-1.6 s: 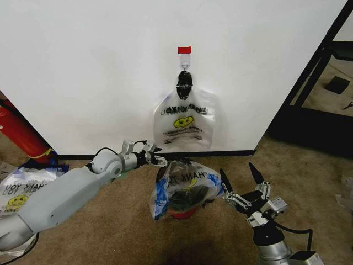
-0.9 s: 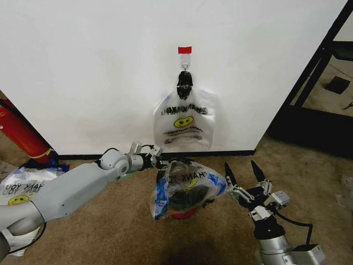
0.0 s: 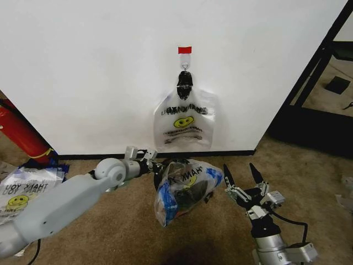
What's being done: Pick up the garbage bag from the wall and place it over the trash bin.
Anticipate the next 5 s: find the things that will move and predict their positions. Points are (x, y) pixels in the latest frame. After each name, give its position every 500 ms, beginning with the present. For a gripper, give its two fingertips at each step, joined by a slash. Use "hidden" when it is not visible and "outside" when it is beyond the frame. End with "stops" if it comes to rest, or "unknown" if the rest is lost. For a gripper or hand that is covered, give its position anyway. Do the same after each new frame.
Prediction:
clear plastic bag with blue handles: (185, 188) (184, 184) (182, 180) (181, 179) stops
black mesh trash bin with red base: (180, 188) (178, 185) (175, 183) stops
robot's left gripper: (168, 164)/(168, 164) (156, 161)/(156, 161) (148, 171)/(148, 171) (152, 174)/(153, 174) (153, 179)/(153, 179) (141, 175)/(151, 172) (140, 151)/(162, 151) (149, 152)/(170, 159) (152, 161)/(166, 168) (161, 168)/(165, 170) (162, 169)/(162, 169)
robot's right gripper: (249, 164)/(227, 167) (251, 165)/(228, 166) (252, 171)/(230, 171) (255, 176)/(232, 176) (253, 179)/(230, 179) (252, 177)/(229, 177) (253, 178)/(230, 178) (252, 179)/(228, 179) (251, 177)/(228, 175) (252, 178)/(229, 175) (245, 165)/(221, 166)

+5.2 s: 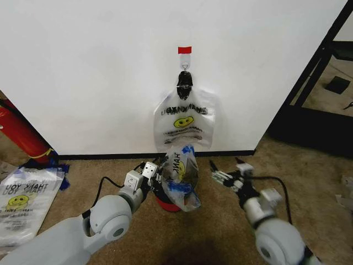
clear plastic bag with blue handles: (180, 177) (180, 176) (180, 176) (179, 176) (178, 175) (177, 174) (177, 173) (180, 172) (181, 171) (186, 167) (192, 170)
black mesh trash bin with red base: (173, 183) (173, 183) (173, 183) (173, 183) (174, 183) (174, 183) (174, 182) (178, 182) (180, 184) (190, 181) (197, 183)
robot's left gripper: (161, 168)/(162, 169) (162, 169)/(162, 170) (161, 169)/(161, 169) (158, 167)/(158, 167) (156, 166)/(156, 166) (154, 164)/(154, 165) (155, 164)/(155, 164) (155, 164)/(155, 164) (155, 163)/(155, 163) (149, 162)/(149, 162) (156, 163)/(158, 164)
robot's right gripper: (233, 158)/(211, 161) (210, 162)/(191, 169) (207, 169)/(188, 174) (208, 174)/(189, 177) (212, 176)/(193, 179) (211, 178)/(192, 178) (206, 179)/(194, 178) (202, 178)/(199, 178) (202, 179)/(202, 178) (212, 174)/(212, 174) (220, 179)/(220, 179)

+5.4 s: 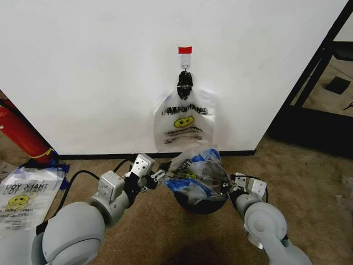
clear plastic bag with blue handles: (197, 174) (191, 177) (189, 178) (189, 179) (187, 179) (185, 179) (186, 179) (186, 179) (187, 178) (189, 175) (190, 171)
black mesh trash bin with red base: (200, 185) (192, 188) (190, 189) (189, 189) (188, 190) (186, 193) (189, 192) (191, 192) (193, 192) (195, 188) (197, 184)
robot's left gripper: (159, 155)/(171, 163) (168, 149)/(188, 168) (185, 154)/(197, 167) (184, 155)/(193, 164) (184, 156)/(184, 156) (172, 151)/(172, 152) (177, 144)/(184, 149) (178, 167)/(195, 182) (176, 174)/(193, 187) (179, 180)/(185, 185) (185, 177)/(185, 177)
robot's right gripper: (222, 182)/(222, 182) (213, 182)/(213, 182) (210, 184)/(210, 184) (210, 182)/(210, 182) (210, 182)/(210, 182) (209, 186)/(209, 186) (212, 186)/(212, 185) (214, 187)/(214, 187) (214, 186)/(214, 186) stops

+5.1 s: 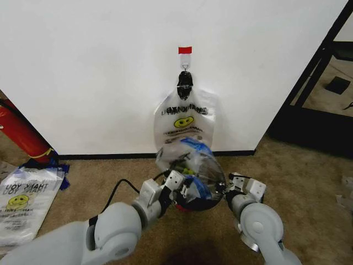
clear plastic bag with blue handles: (191, 170) (201, 175) (204, 179) (204, 183) (204, 183) (203, 183) (197, 185) (199, 185) (200, 185) (197, 185) (195, 184)
robot's left gripper: (190, 178)/(190, 178) (190, 207)/(190, 207) (186, 225)/(186, 225) (175, 208)/(175, 208) (166, 203)/(177, 212) (162, 175)/(186, 190) (177, 165)/(198, 180) (191, 157)/(208, 171) (203, 155)/(216, 168) (201, 160)/(205, 163) (195, 154)/(195, 154)
robot's right gripper: (217, 182)/(217, 182) (225, 182)/(225, 182) (224, 183)/(224, 183) (226, 186)/(226, 186) (226, 184)/(226, 184) (225, 184)/(225, 184) (218, 185)/(218, 185) stops

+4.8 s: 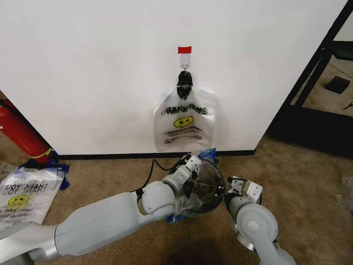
clear plastic bag with blue handles: (196, 185) (194, 183) (191, 187) (190, 189) (195, 186) (199, 185) (197, 185) (195, 184) (198, 183) (202, 182) (206, 182)
black mesh trash bin with red base: (197, 185) (195, 186) (193, 188) (192, 188) (197, 184) (201, 184) (199, 184) (198, 183) (201, 183) (206, 182) (211, 181)
robot's left gripper: (198, 157)/(198, 157) (185, 145)/(185, 145) (163, 146)/(163, 146) (154, 161)/(155, 161) (148, 156)/(155, 161) (162, 164)/(180, 177) (172, 175)/(182, 180) (171, 171)/(172, 171) (159, 172)/(159, 172) (163, 188)/(163, 188) (154, 184)/(163, 189)
robot's right gripper: (218, 186)/(218, 186) (217, 187)/(217, 187) (214, 187)/(214, 187) (215, 183)/(215, 183) (218, 184)/(218, 184) (223, 184)/(223, 184) (221, 185)/(221, 185) (220, 184)/(219, 184) (223, 183)/(223, 183) (224, 182)/(224, 182) (236, 185)/(236, 185)

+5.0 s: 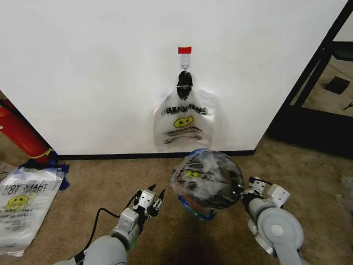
clear plastic bag with blue handles: (206, 182) (208, 179) (210, 177) (210, 175) (210, 174) (211, 174) (210, 175) (209, 174) (208, 174) (207, 176) (206, 177)
black mesh trash bin with red base: (211, 181) (213, 179) (215, 178) (215, 176) (214, 174) (213, 173) stops
robot's left gripper: (154, 184)/(163, 189) (171, 199)/(189, 194) (182, 202)/(196, 193) (186, 202)/(193, 199) (183, 202)/(183, 202) (191, 207)/(191, 207) (192, 209)/(192, 209) (170, 204)/(181, 202) (143, 195)/(163, 196) (160, 194)/(180, 205) (155, 166)/(177, 174)

